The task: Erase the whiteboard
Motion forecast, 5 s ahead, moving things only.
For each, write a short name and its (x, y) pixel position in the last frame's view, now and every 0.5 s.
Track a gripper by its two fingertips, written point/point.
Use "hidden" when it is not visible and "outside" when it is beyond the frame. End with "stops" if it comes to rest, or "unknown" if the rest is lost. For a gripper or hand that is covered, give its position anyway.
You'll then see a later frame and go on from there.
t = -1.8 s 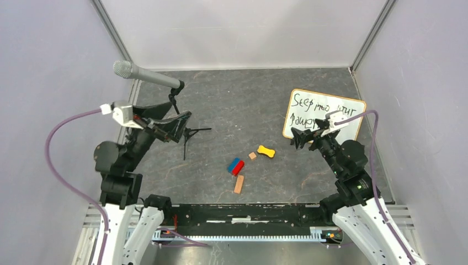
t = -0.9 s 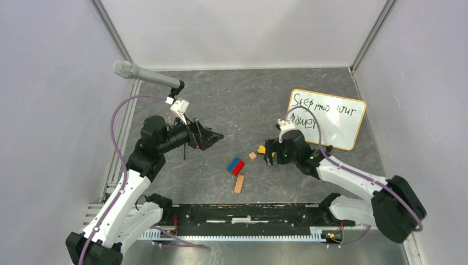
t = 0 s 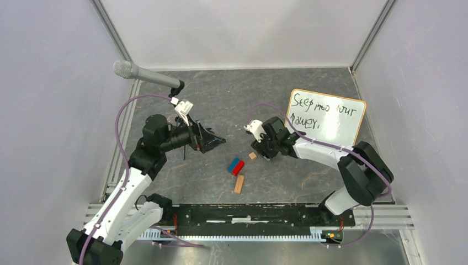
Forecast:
yellow bone-shaped eraser: hidden hidden (266, 152) hidden (267, 146) hidden hidden hidden (273, 140) hidden hidden
robot's left gripper: (214, 133)/(224, 139) (215, 132)/(225, 138) (217, 132)/(226, 136) (228, 137)/(239, 143) (236, 121)/(249, 125) (239, 107)/(253, 112) (240, 115)/(252, 122) (243, 119)/(254, 127) (260, 127)/(273, 135) (288, 113)/(301, 118) (279, 107)/(286, 109)
robot's right gripper: (262, 155)/(268, 147) (259, 154)/(264, 147) (259, 152)/(263, 146) (260, 148)/(261, 147) (266, 140)/(268, 139) (262, 148)/(271, 141) (263, 149)/(270, 142) (264, 146)/(267, 142) (295, 133)/(300, 131) (329, 127)/(334, 128) (326, 112)/(331, 113)

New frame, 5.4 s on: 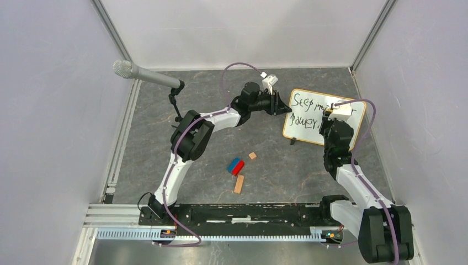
yellow bone-shaped eraser: (333, 111) (333, 111) hidden (303, 108) hidden hidden hidden hidden hidden hidden hidden
robot's right gripper: (326, 116)/(331, 117) (325, 118)/(330, 118) (315, 124)/(320, 124) (302, 120)/(306, 120) (323, 125)/(328, 126) (301, 120)/(306, 120) (323, 128)/(327, 129) (296, 123)/(300, 122) (320, 124)/(325, 124) (290, 116)/(294, 115) (307, 113)/(312, 112)

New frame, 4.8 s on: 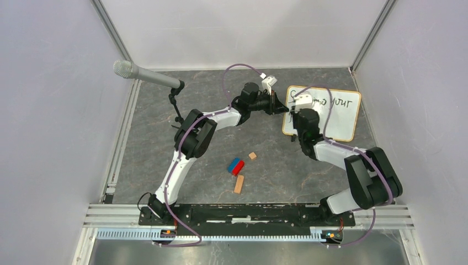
robot's right gripper: (298, 113)/(302, 113) (304, 111)/(308, 111) (292, 119)/(296, 117) (304, 119)/(309, 119) (300, 111)/(304, 110) (292, 112)/(296, 111) (302, 121)/(307, 121) (295, 121)/(299, 120) (306, 110)/(310, 110) (318, 114)/(322, 115) (304, 100)/(308, 100)

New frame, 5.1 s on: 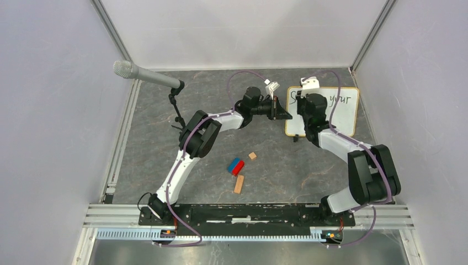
robot's right gripper: (300, 99)/(304, 98) (303, 95)/(307, 94) (319, 93)/(323, 93) (294, 92)/(297, 91) (320, 95)/(324, 95) (297, 97)/(301, 97) (309, 94)/(313, 94) (299, 91)/(303, 91) (308, 90)/(312, 90) (294, 89)/(298, 88) (286, 93)/(289, 92)

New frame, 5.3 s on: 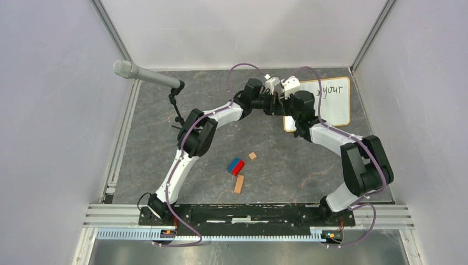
whiteboard with yellow frame: (317, 104) (316, 103) (315, 101) (315, 101) (317, 101) (317, 101) (317, 101) (314, 101) (311, 101) (307, 99) (306, 97)
robot's right gripper: (285, 102)/(288, 100) (294, 105)/(298, 104) (288, 94)/(292, 93) (289, 85)/(293, 85) (323, 94)/(327, 95) (321, 97)/(325, 97) (321, 95)/(325, 96) (309, 93)/(313, 93) (333, 93)/(337, 94) (316, 85)/(319, 85) (333, 81)/(336, 82)

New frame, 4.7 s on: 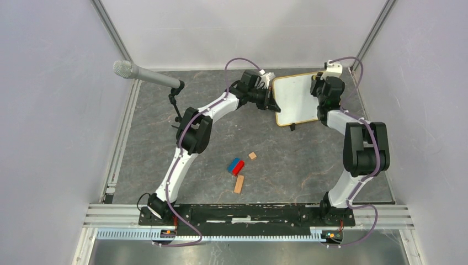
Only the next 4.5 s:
yellow bone-shaped eraser: (320, 78) (328, 74) (319, 67) (303, 72) (287, 77) (292, 95) (301, 117) (301, 142) (288, 161) (282, 169)
robot's left gripper: (279, 111)/(279, 111) (279, 112)/(279, 112) (279, 112)/(279, 112) (279, 112)/(279, 112) (278, 112)/(278, 112) (278, 111)/(278, 111) (274, 114)/(279, 114) (267, 127)/(275, 129) (260, 144)/(269, 148) (250, 134)/(257, 142)
robot's right gripper: (316, 81)/(319, 82) (331, 81)/(335, 82) (314, 70)/(317, 70) (331, 75)/(335, 76) (281, 81)/(285, 80) (300, 99)/(303, 100) (298, 116)/(301, 116) (297, 145)/(300, 144) (283, 165)/(286, 163) (279, 170)/(282, 168)

